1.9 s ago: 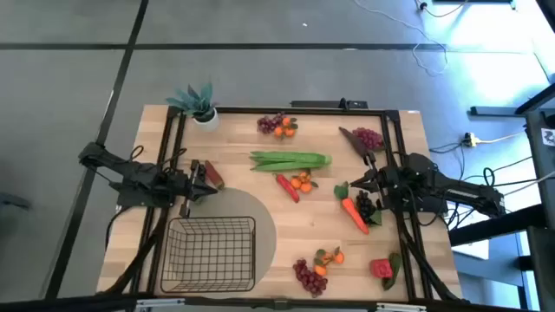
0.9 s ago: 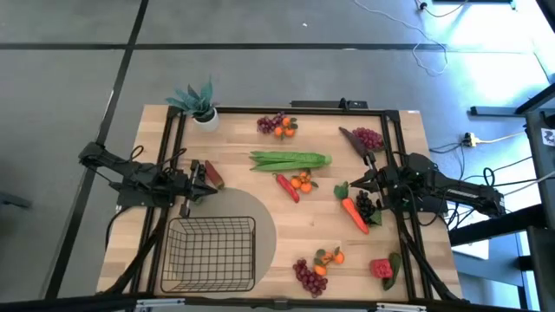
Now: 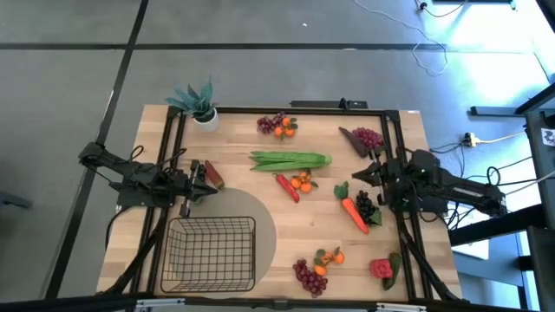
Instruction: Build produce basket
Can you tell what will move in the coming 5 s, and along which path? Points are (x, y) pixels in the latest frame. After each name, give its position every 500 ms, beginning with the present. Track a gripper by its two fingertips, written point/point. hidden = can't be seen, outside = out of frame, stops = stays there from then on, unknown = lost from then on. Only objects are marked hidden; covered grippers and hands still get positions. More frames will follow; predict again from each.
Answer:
robot's left gripper: (218, 192)/(218, 192) (218, 192)/(218, 192) (218, 192)/(218, 192) (214, 186)/(214, 186) (199, 168)/(199, 168) (197, 166)/(197, 166) (197, 167)/(197, 167) (197, 167)/(197, 167) (199, 166)/(199, 166) (200, 160)/(200, 160) (195, 158)/(195, 158)
robot's right gripper: (352, 175)/(352, 175) (345, 156)/(345, 156) (330, 154)/(330, 154) (323, 155)/(323, 155) (322, 152)/(322, 152) (316, 152)/(316, 152) (311, 156)/(312, 151) (310, 169)/(310, 161) (301, 167)/(302, 160) (297, 164)/(299, 157) (298, 163)/(299, 157)

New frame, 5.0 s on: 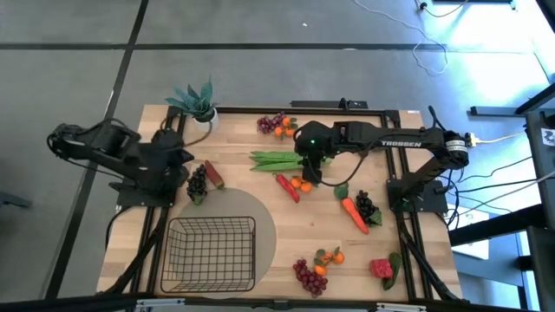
robot's right gripper: (298, 163)/(299, 157) (299, 168)/(299, 161) (297, 177)/(299, 171) (281, 180)/(284, 175) (281, 183)/(284, 178) (280, 184)/(283, 179) (280, 186)/(282, 181) (281, 183)/(281, 183) (279, 177)/(279, 177) (278, 180)/(280, 176) (279, 187)/(284, 179)

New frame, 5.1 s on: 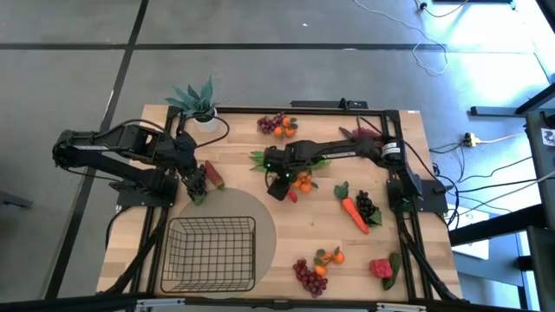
red chili pepper: (285, 187) (286, 188) (281, 183) (263, 181) (239, 191) (225, 219) (226, 234) (232, 240) (233, 241) stops
robot's left gripper: (193, 160)/(196, 164) (193, 160)/(196, 164) (193, 160)/(196, 164) (194, 160)/(197, 164) (195, 162)/(196, 167) (195, 173)/(194, 178) (192, 180)/(191, 186) (192, 181)/(191, 187) (192, 181)/(191, 187) (192, 181)/(191, 187) (190, 187)/(188, 192)
robot's right gripper: (279, 190)/(284, 182) (281, 192)/(285, 184) (277, 187)/(279, 184) (256, 178)/(258, 175) (232, 188)/(234, 184) (216, 218)/(218, 214) (217, 236)/(218, 232) (228, 240)/(229, 236) stops

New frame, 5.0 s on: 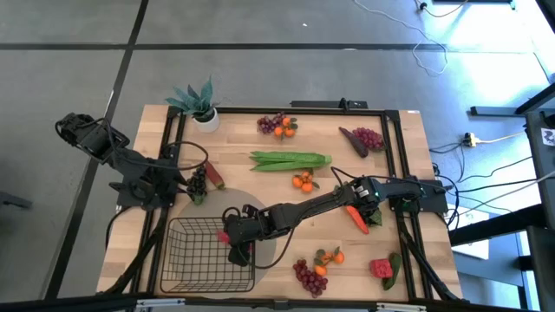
robot's left gripper: (190, 187)/(188, 192) (189, 187)/(187, 192) (190, 180)/(189, 186) (194, 167)/(195, 172) (198, 155)/(201, 158) (195, 165)/(199, 167) stops
robot's right gripper: (229, 243)/(232, 233) (227, 244)/(230, 234) (225, 222)/(229, 212) (246, 191)/(253, 183) (249, 171)/(253, 162) (262, 173)/(265, 164) (289, 174)/(293, 165) (300, 192)/(304, 183) (332, 189)/(339, 182) (345, 202)/(353, 196) (345, 204)/(353, 199)

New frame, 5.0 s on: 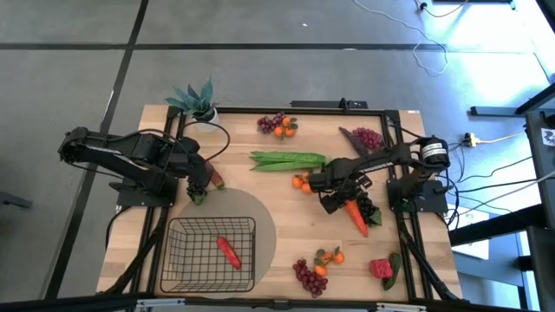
orange carrot with green leaves: (353, 211) (351, 213) (349, 213) (321, 205) (289, 196) (258, 189) (241, 210) (235, 227) (236, 233) stops
robot's right gripper: (345, 205)/(353, 199) (344, 206)/(350, 202) (341, 203)/(341, 202) (326, 196)/(326, 196) (297, 178)/(297, 178) (252, 180)/(252, 180) (229, 201)/(229, 201) (226, 220)/(226, 220) (229, 227)/(229, 227) stops

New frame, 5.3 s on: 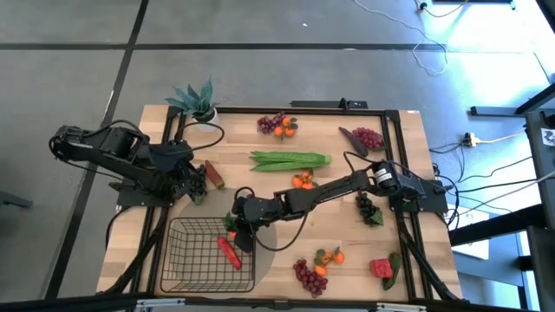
robot's left gripper: (198, 172)/(199, 176) (198, 172)/(199, 176) (198, 172)/(199, 176) (198, 172)/(199, 176) (198, 172)/(199, 176) (195, 171)/(197, 175) (192, 166)/(196, 168) (195, 164)/(199, 166) (199, 166)/(204, 166) (208, 168)/(212, 169) (212, 169)/(217, 169)
robot's right gripper: (228, 230)/(229, 228) (226, 230)/(227, 227) (226, 230)/(227, 227) (226, 229)/(228, 223) (231, 222)/(232, 216) (236, 210)/(237, 204) (241, 192)/(243, 186) (247, 184)/(249, 178) (268, 177)/(269, 172) (296, 179)/(297, 173) (293, 182)/(292, 176)

